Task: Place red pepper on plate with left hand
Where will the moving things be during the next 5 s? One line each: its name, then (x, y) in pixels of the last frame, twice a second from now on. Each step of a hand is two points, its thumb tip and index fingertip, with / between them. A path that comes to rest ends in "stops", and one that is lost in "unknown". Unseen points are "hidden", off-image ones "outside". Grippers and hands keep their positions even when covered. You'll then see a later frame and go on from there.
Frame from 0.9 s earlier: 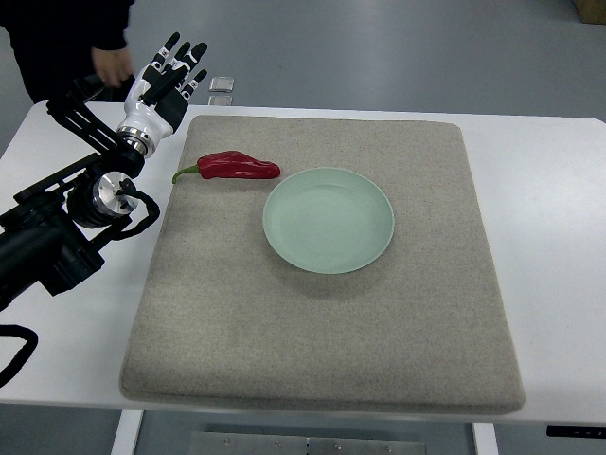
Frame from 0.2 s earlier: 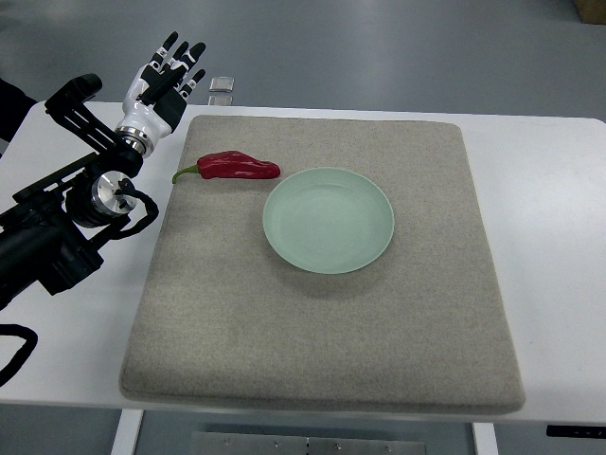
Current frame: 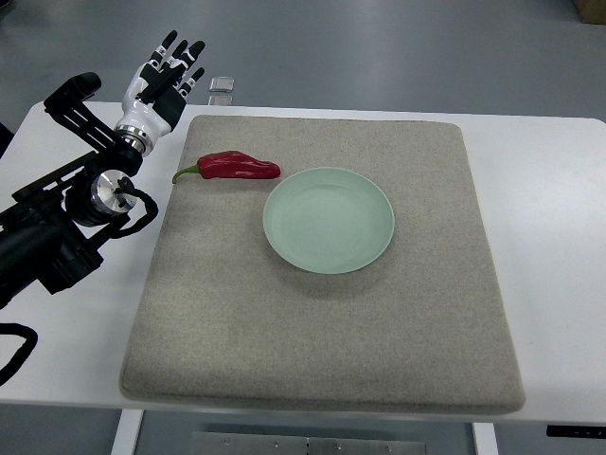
black and white robot hand: (202, 43)/(174, 31) (212, 49)/(185, 35) (214, 49)/(189, 34) (220, 52)/(194, 34) (245, 81)/(218, 39) (245, 109)/(232, 44) (241, 132)/(241, 72) (237, 156)/(251, 100) (235, 175)/(259, 127) (238, 179)/(260, 141) (238, 180)/(257, 148)

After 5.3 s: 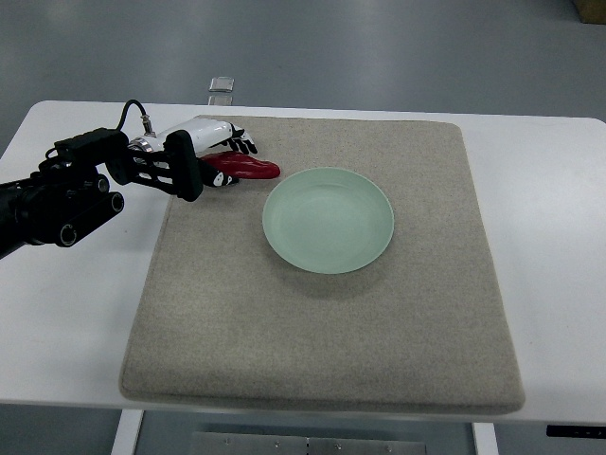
red pepper: (232, 166) (243, 156) (254, 146) (285, 160) (328, 189) (335, 200) (341, 207) stops
black and white robot hand: (238, 180)/(256, 153) (249, 167)/(264, 144) (260, 155)/(271, 135) (290, 168)/(302, 152) (332, 198)/(347, 183) (338, 209)/(355, 195) (342, 219)/(365, 199) (336, 225)/(381, 178) (329, 132)/(332, 53) (273, 48)/(230, 1) (206, 30)/(163, 16)

